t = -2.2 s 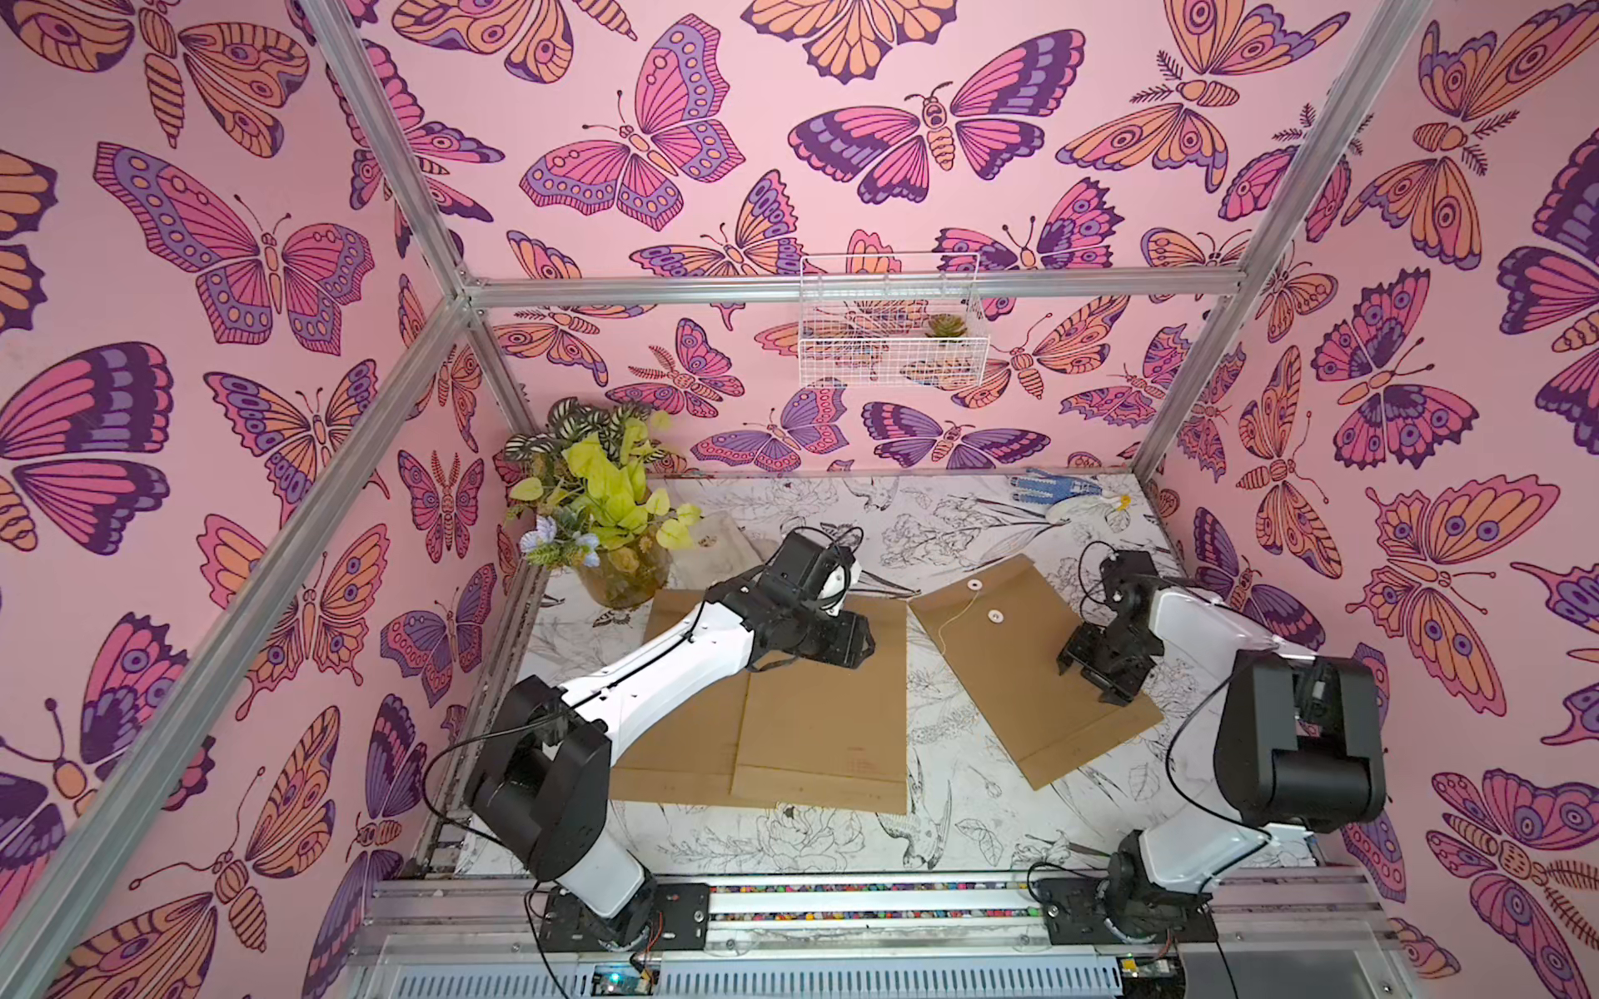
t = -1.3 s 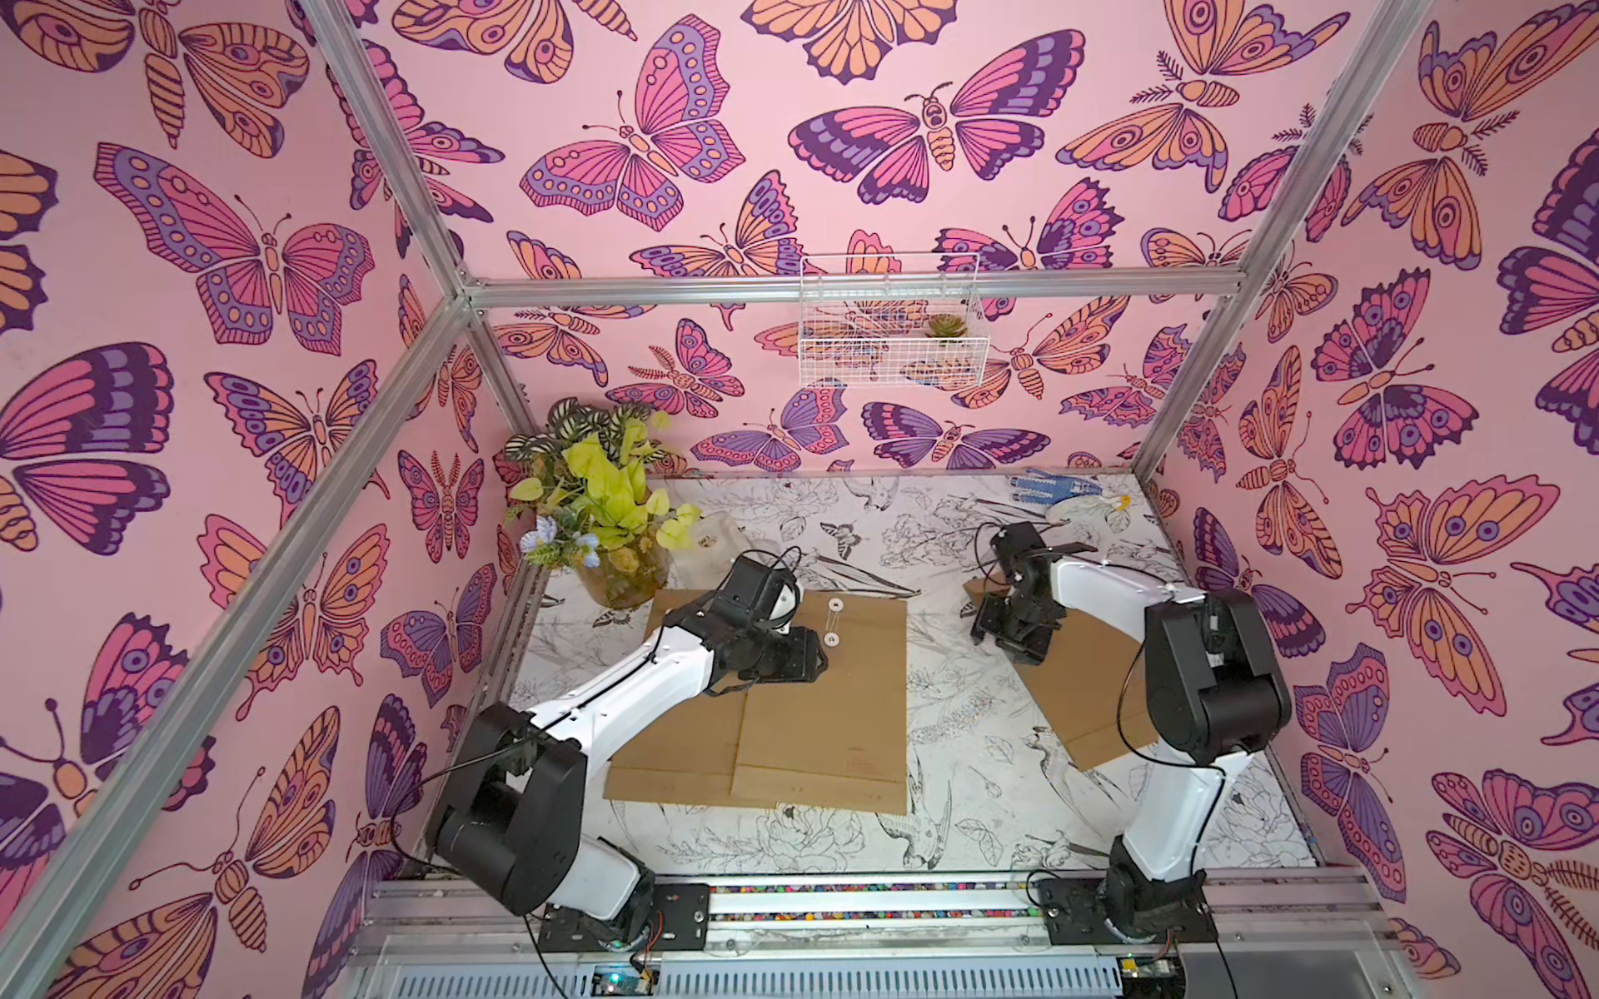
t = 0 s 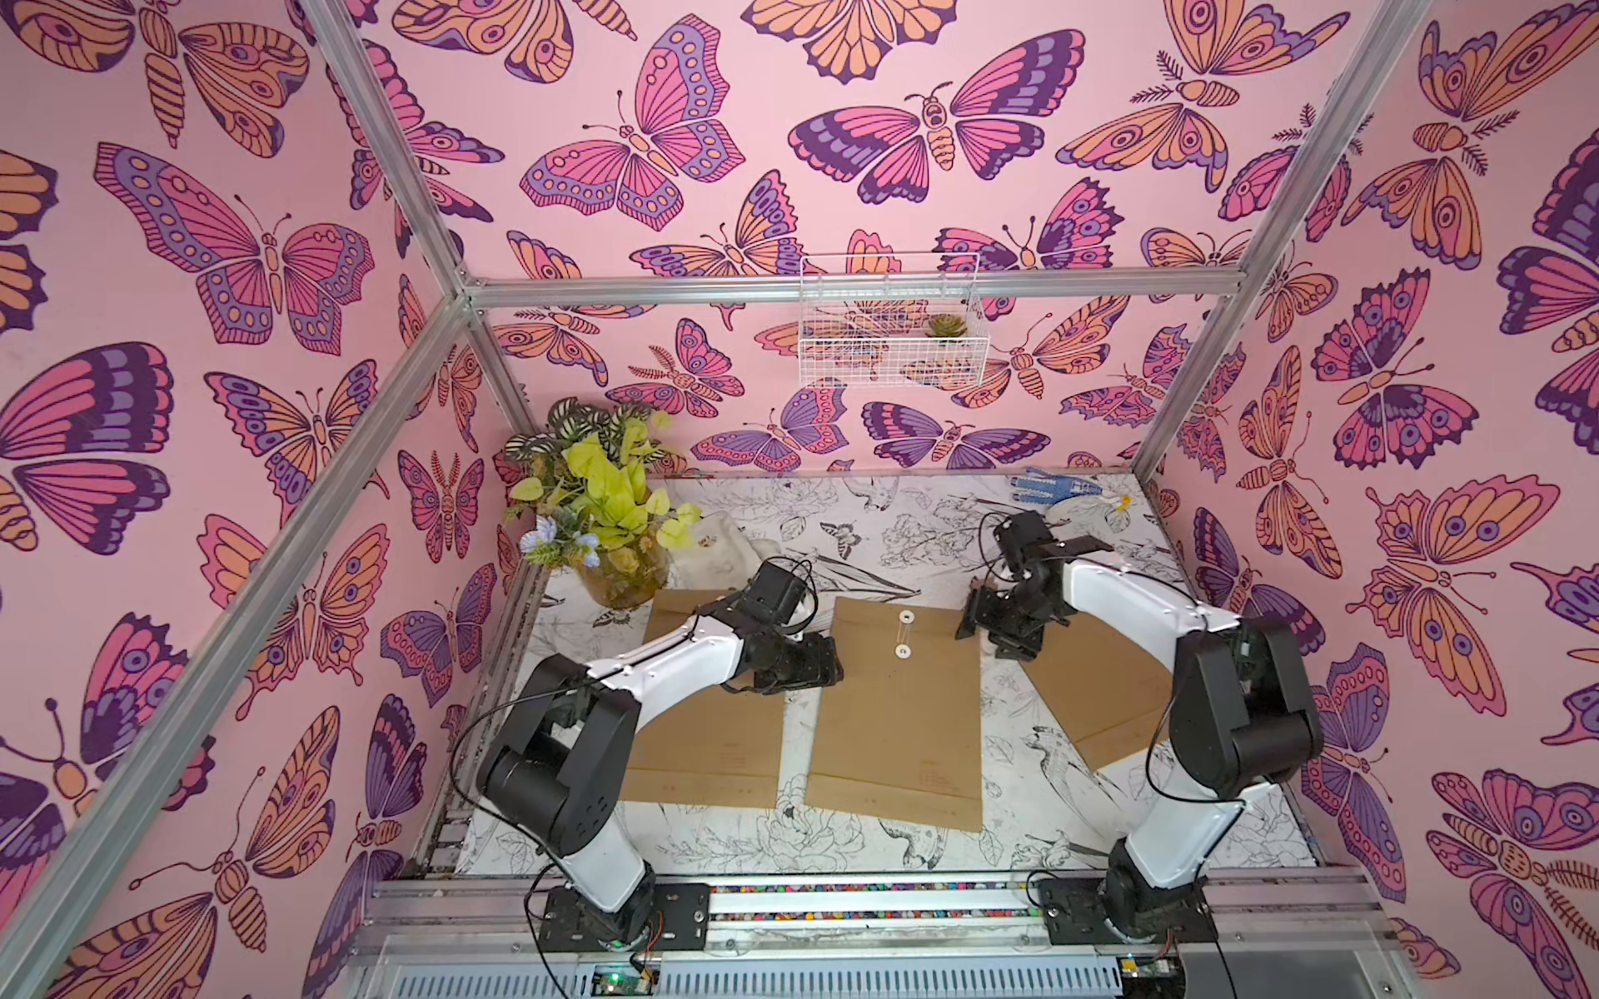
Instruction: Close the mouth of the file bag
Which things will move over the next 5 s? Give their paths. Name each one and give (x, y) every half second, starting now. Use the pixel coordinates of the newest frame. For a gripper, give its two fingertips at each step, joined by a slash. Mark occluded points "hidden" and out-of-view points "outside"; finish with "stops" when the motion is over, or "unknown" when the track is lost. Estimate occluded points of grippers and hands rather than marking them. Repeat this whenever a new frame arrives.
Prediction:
brown string-tie file bag: (1092, 649) (1092, 649) (1092, 649) (1089, 643) (1078, 614) (1066, 585) (1059, 567) (1058, 565) (1050, 540) (1027, 504) (991, 495)
robot's left gripper: (802, 680)/(841, 674) (817, 656)/(857, 653) (817, 657)/(857, 654) (817, 657)/(857, 654) (882, 625)/(921, 630) (978, 598)/(1013, 611) (986, 564)/(1009, 575) (1000, 569)/(1012, 576) (1013, 567)/(1013, 567) (972, 508)/(973, 509) (952, 545)/(954, 545)
robot's right gripper: (958, 637)/(995, 655) (1004, 581)/(1030, 606) (989, 576)/(1004, 600) (995, 585)/(996, 588) (1011, 518)/(1011, 519) (1042, 476)/(1042, 477) (1046, 471)/(1046, 471) (1045, 471)/(1045, 472) (1046, 453)/(1045, 469) (1055, 480)/(1072, 508) (1008, 460)/(1025, 486)

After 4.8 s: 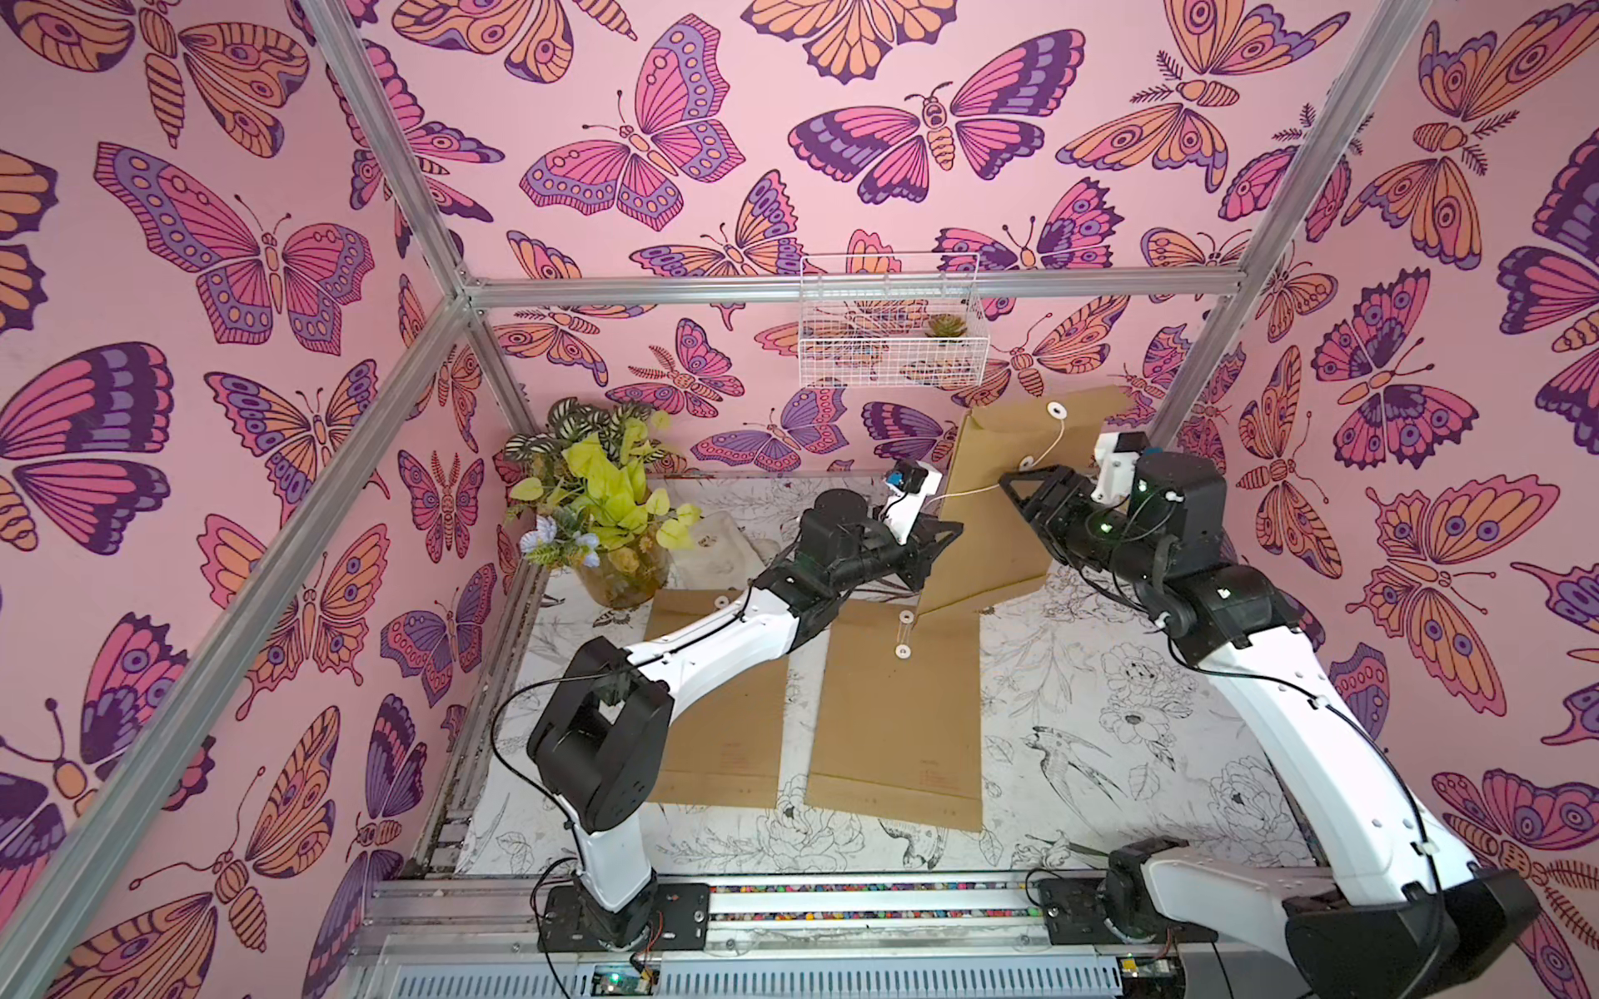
brown string-tie file bag: (1009, 499) (964, 487) (927, 437) (927, 450) (937, 445) (944, 450) (948, 453) (952, 457) (951, 485) (950, 513) (954, 528)
robot's left gripper: (961, 526)/(963, 526) (919, 517)/(920, 518) (876, 470)/(877, 471) (873, 477)/(874, 478) (875, 480)/(876, 481) (880, 485)/(881, 486) (883, 488)/(884, 490) (883, 489)/(884, 490) (880, 509)/(881, 510) (886, 542)/(887, 543) (895, 558)/(896, 559)
robot's right gripper: (1004, 478)/(1024, 505) (1011, 500)/(1028, 517) (998, 526)/(1026, 534) (978, 531)/(1000, 530) (953, 531)/(975, 525) (959, 521)/(980, 515) (963, 510)/(981, 504) (966, 507)/(973, 504) (914, 548)/(915, 548) (861, 590)/(861, 589) (879, 591)/(880, 590)

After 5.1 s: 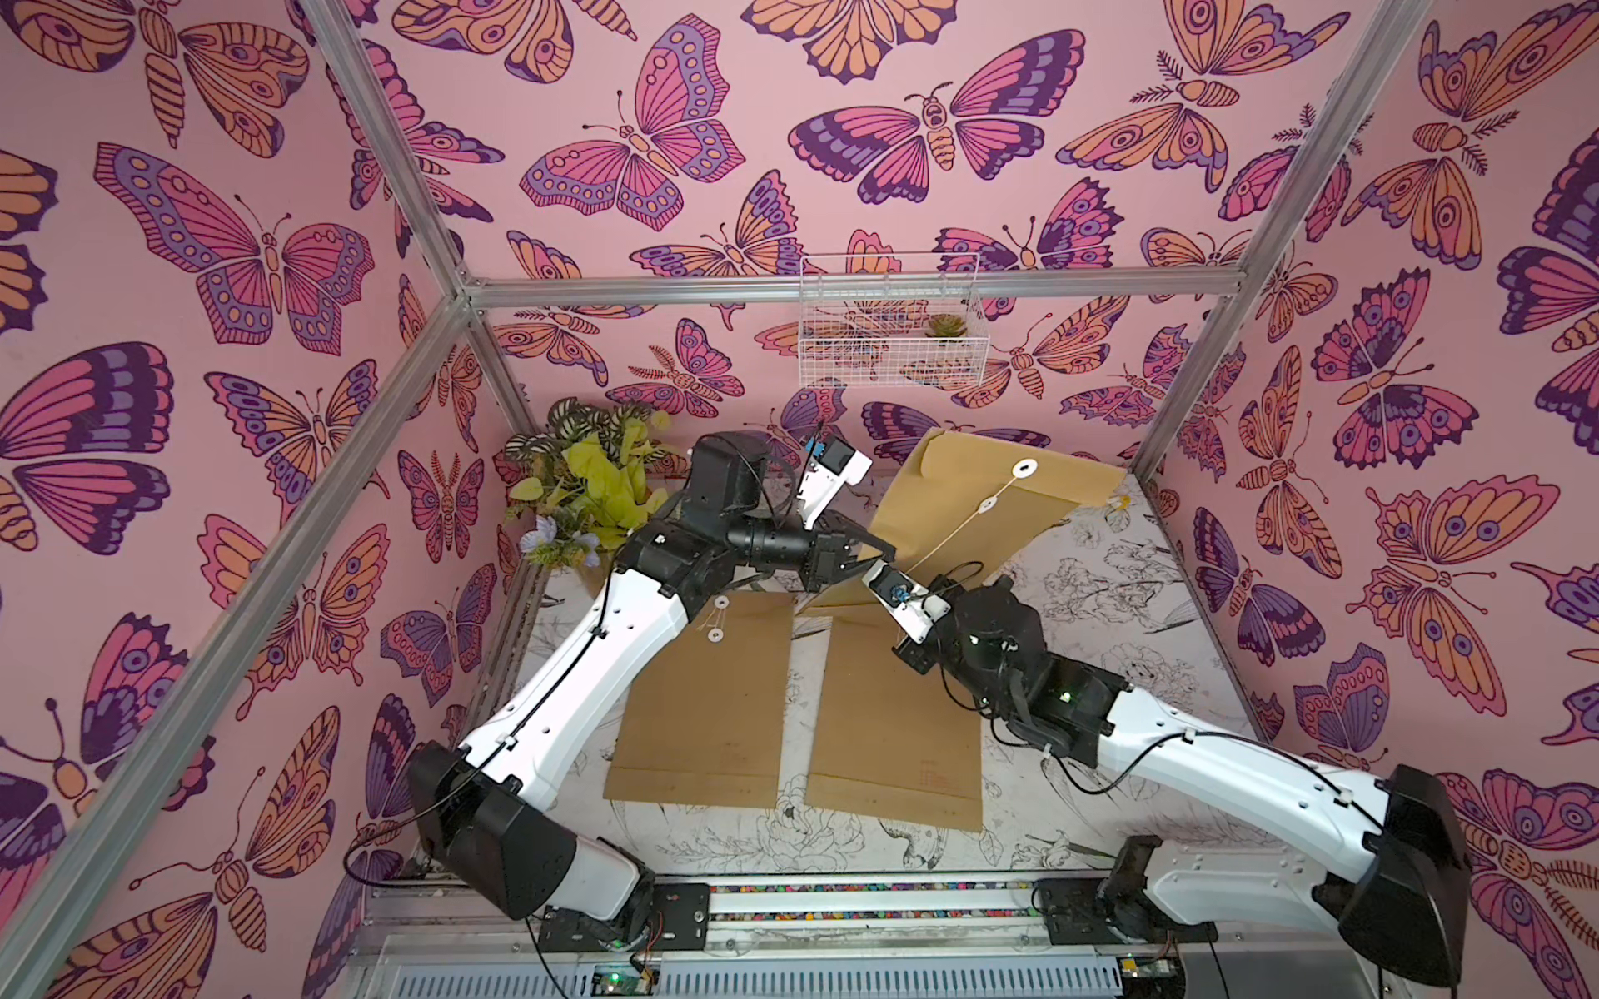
brown string-tie file bag: (957, 527) (959, 517) (899, 487) (902, 489) (907, 511) (904, 515) (890, 504) (872, 490) (861, 482) stops
robot's left gripper: (895, 554)/(896, 555) (894, 547)/(894, 547) (843, 498)/(843, 498) (837, 501)/(837, 502) (839, 512)/(840, 514) (854, 482)/(857, 487) (846, 466)/(846, 467) (830, 456)/(830, 456) (822, 449)/(822, 449) (829, 460)/(830, 460) (835, 460)/(835, 460)
robot's right gripper: (886, 586)/(887, 586) (912, 570)/(913, 570) (915, 617)/(944, 598) (981, 491)/(1014, 491) (961, 479)/(961, 479) (956, 485)/(956, 485) (967, 482)/(974, 485) (966, 519)/(985, 519) (901, 537)/(919, 533) (863, 524)/(880, 519) (856, 518)/(870, 514)

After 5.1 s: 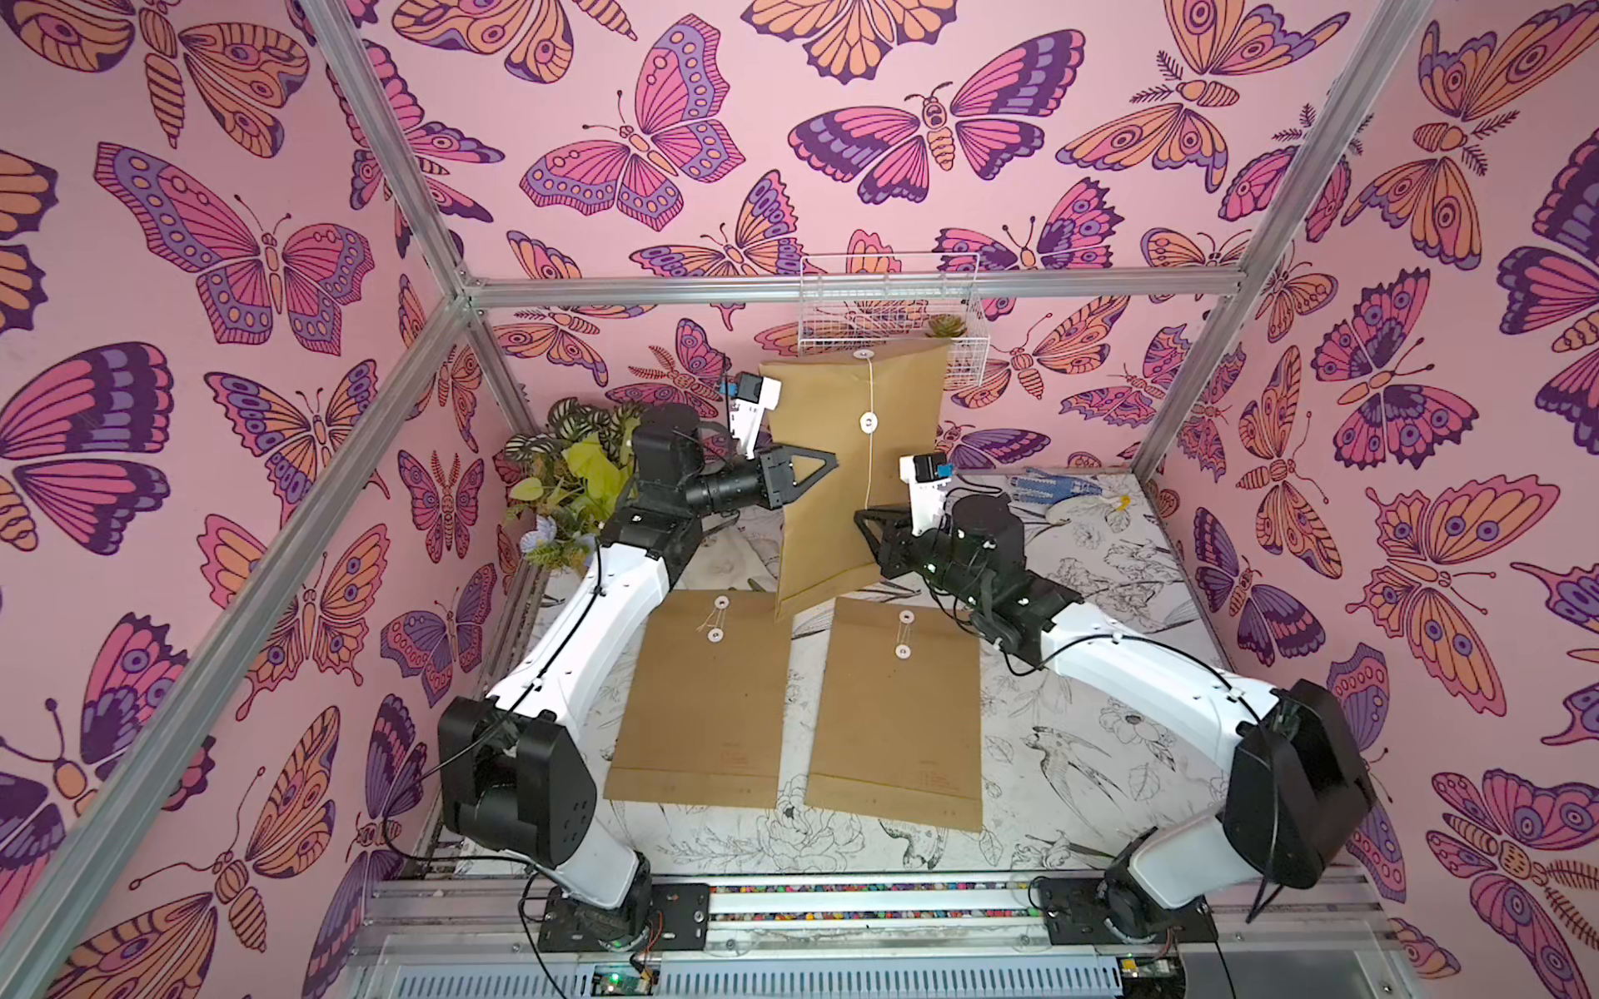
brown string-tie file bag: (852, 475) (853, 471) (851, 471) (849, 478) (851, 501) stops
robot's left gripper: (836, 460)/(836, 460) (837, 461)/(838, 461) (835, 463)/(835, 463) (833, 462)/(833, 463) (827, 480)/(828, 481) (833, 495)/(834, 495) (839, 500)/(839, 500) (839, 499)/(839, 499) (836, 497)/(836, 498) (831, 495)/(831, 495) (822, 476)/(822, 476)
robot's right gripper: (856, 515)/(869, 512) (858, 509)/(859, 508) (859, 505)/(867, 503) (865, 509)/(865, 509) (810, 563)/(811, 563) (795, 588)/(795, 588) (801, 585)/(801, 585) (842, 579)/(842, 579) (914, 533)/(914, 533) (939, 519)/(939, 518) (931, 546)/(952, 535)

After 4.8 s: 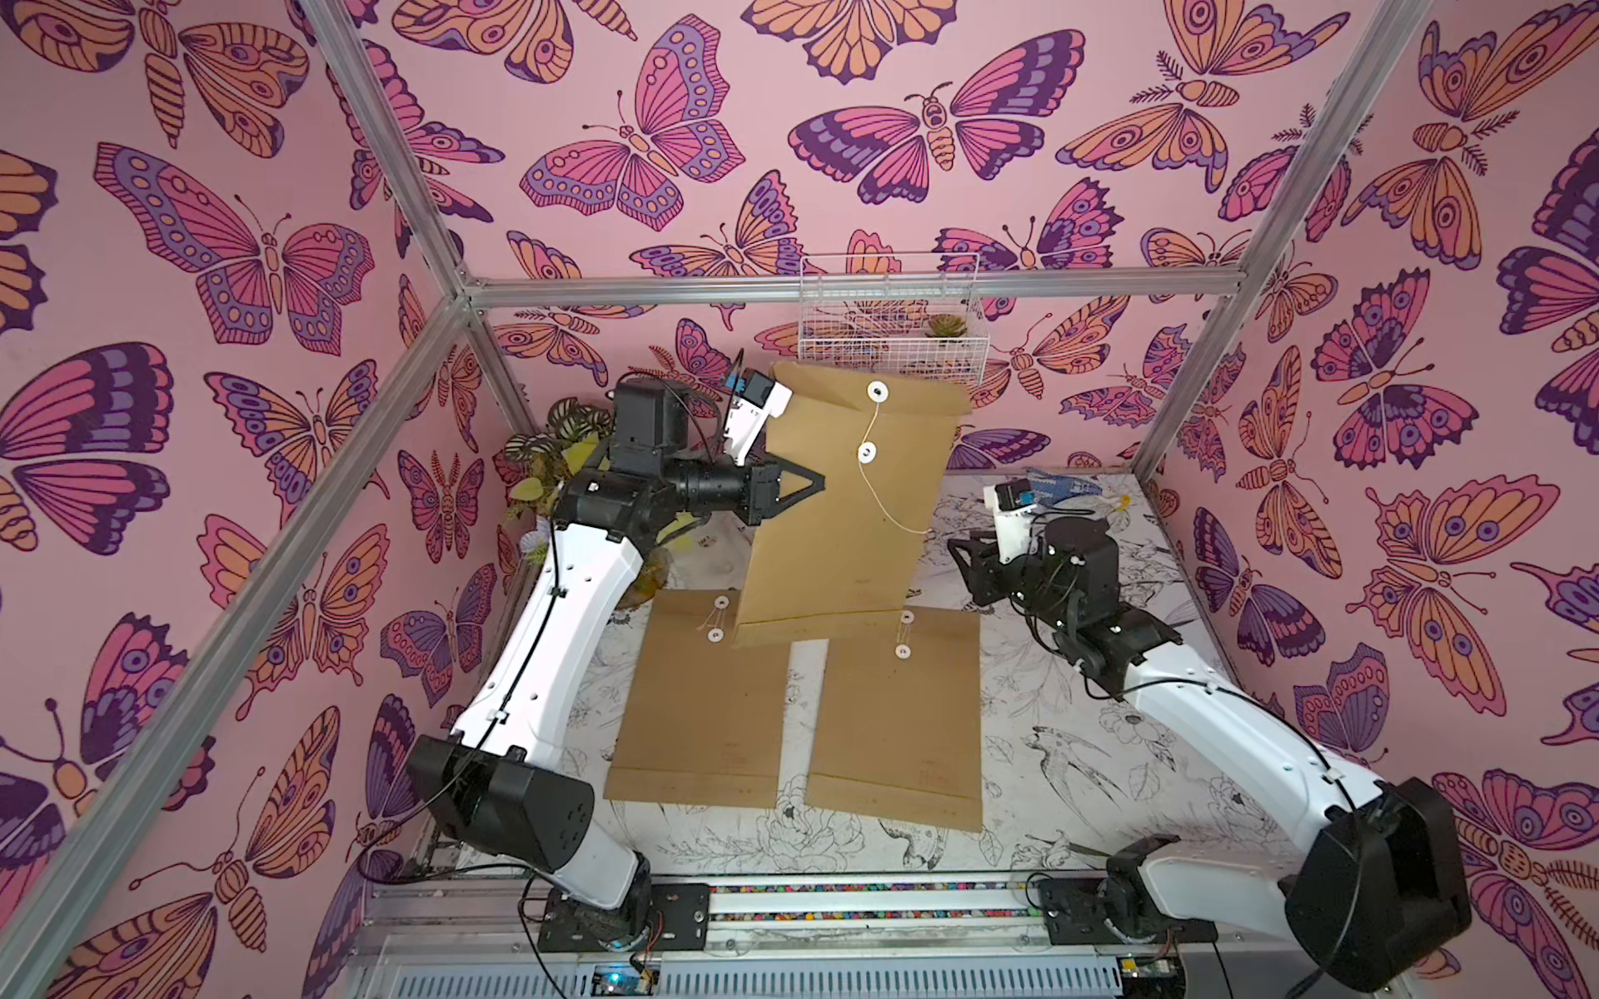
brown string-tie file bag: (847, 502) (849, 502) (849, 490) (847, 482) (847, 481) (847, 490) (847, 510) (849, 521) (859, 552) (872, 583) (878, 599)
robot's left gripper: (823, 482)/(824, 482) (828, 484)/(829, 484) (833, 484)/(834, 484) (843, 483)/(844, 484) (843, 482)/(843, 483) (840, 484)/(841, 485) (836, 494)/(836, 494) (835, 503)/(836, 503) (846, 530)/(846, 530) (862, 569)/(863, 569) (875, 589)/(875, 590)
robot's right gripper: (949, 543)/(969, 536) (896, 536)/(919, 514) (874, 532)/(894, 512) (862, 520)/(879, 506) (872, 504)/(875, 501) (882, 516)/(883, 515) (923, 501)/(923, 501) (970, 478)/(970, 478) (977, 451)/(977, 451) (964, 474)/(965, 473) (957, 493)/(957, 492)

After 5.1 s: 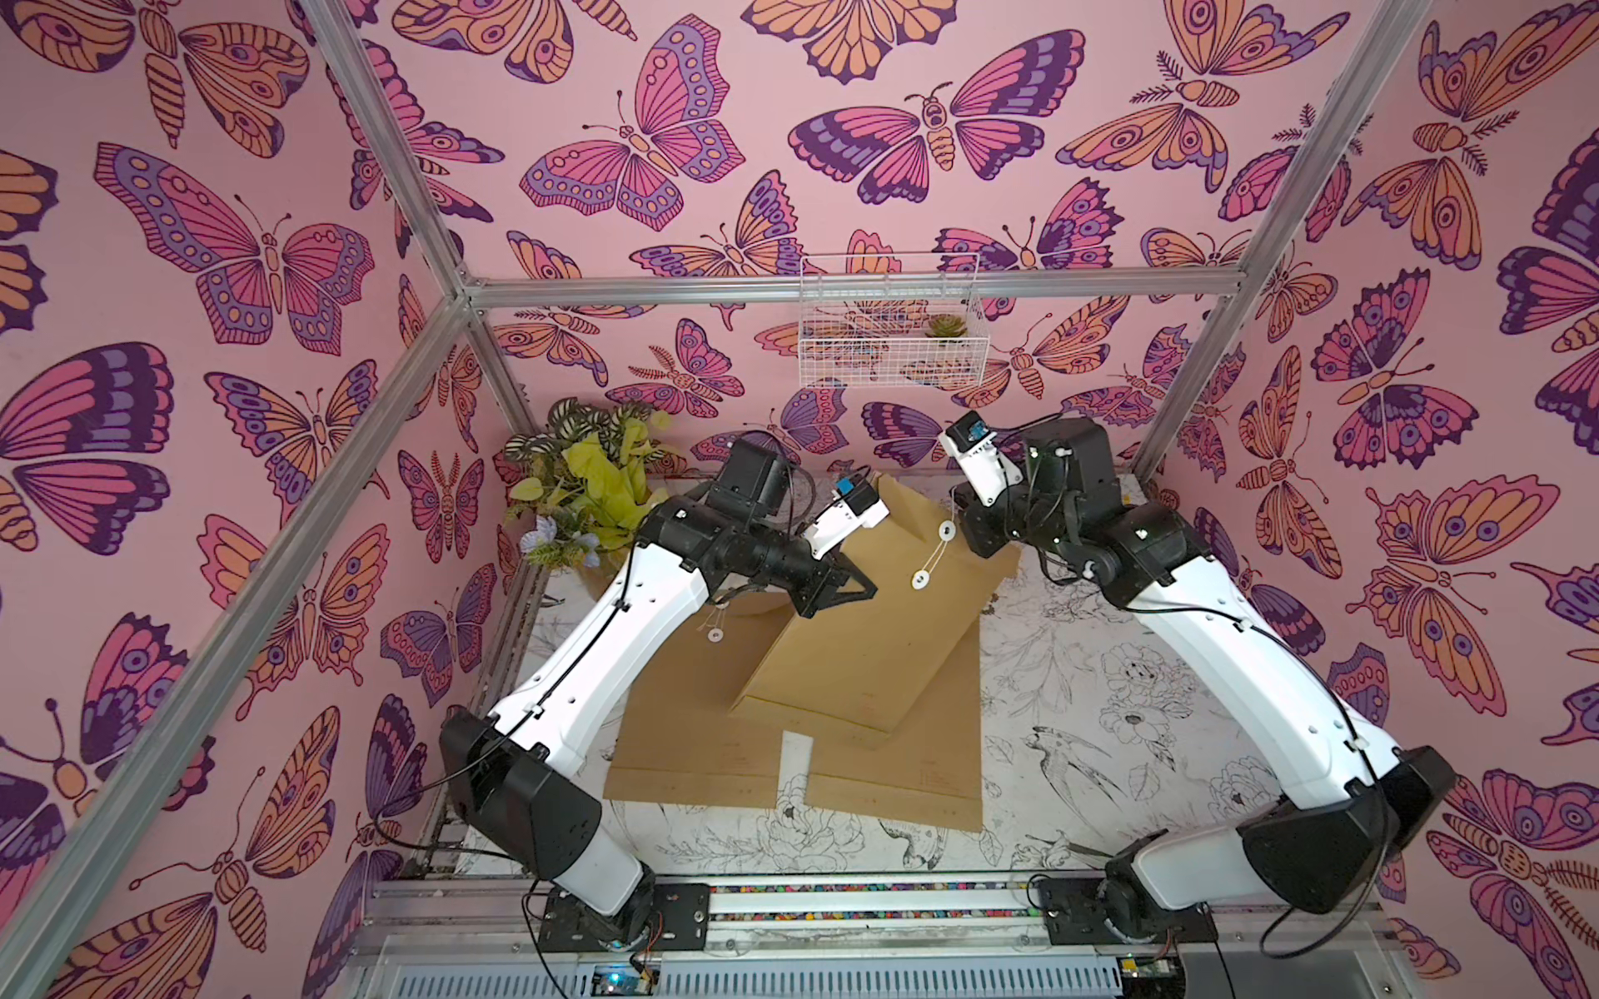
brown string-tie file bag: (879, 602) (858, 601) (848, 600) (847, 604) (845, 597) (846, 591) stops
robot's left gripper: (873, 592)/(874, 593) (857, 587)/(858, 588) (855, 584)/(855, 585) (855, 584)/(855, 584) (857, 578)/(857, 579) (857, 579)/(857, 579) (855, 568)/(856, 569) (852, 565)/(853, 566) stops
robot's right gripper: (952, 494)/(952, 494) (936, 506)/(937, 506) (912, 513)/(912, 513) (893, 539)/(893, 539) (895, 539)/(899, 539) (902, 532)/(903, 532) (903, 545)/(904, 545) (907, 534)/(909, 534) (901, 537)/(903, 539) (901, 536)/(901, 536) (933, 514)/(933, 514)

